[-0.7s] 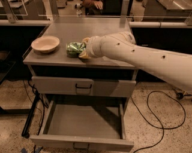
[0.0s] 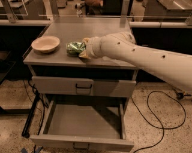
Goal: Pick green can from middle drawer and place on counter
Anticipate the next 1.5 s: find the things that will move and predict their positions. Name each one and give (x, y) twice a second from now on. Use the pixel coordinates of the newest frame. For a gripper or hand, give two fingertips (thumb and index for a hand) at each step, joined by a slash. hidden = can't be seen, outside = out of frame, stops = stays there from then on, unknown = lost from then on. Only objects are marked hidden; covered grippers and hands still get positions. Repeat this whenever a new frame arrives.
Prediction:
robot gripper: (79, 56)/(82, 41) (79, 56)/(82, 41) (78, 57)/(84, 35) (78, 58)/(87, 29)
human hand: (104, 4)/(104, 7) (103, 5)/(103, 9) (99, 5)/(97, 9) (95, 4)/(92, 8)

